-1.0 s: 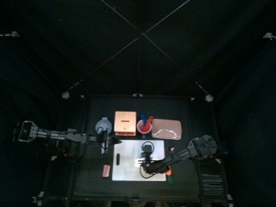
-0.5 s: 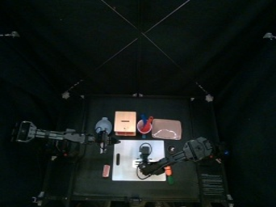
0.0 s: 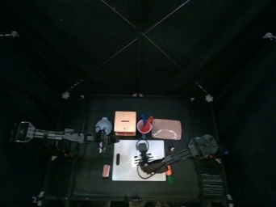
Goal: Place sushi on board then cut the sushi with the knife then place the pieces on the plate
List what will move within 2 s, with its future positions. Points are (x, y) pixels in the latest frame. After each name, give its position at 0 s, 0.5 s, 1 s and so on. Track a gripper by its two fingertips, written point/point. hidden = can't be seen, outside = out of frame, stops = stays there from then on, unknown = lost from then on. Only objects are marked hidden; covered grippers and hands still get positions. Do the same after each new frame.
left gripper: (119, 141)/(119, 140) (119, 140)/(119, 139) (115, 136)/(115, 134) stops
right gripper: (138, 160)/(150, 157) (144, 140)/(155, 133) (149, 121)/(143, 112) (147, 120)/(140, 114) (145, 121)/(142, 118)

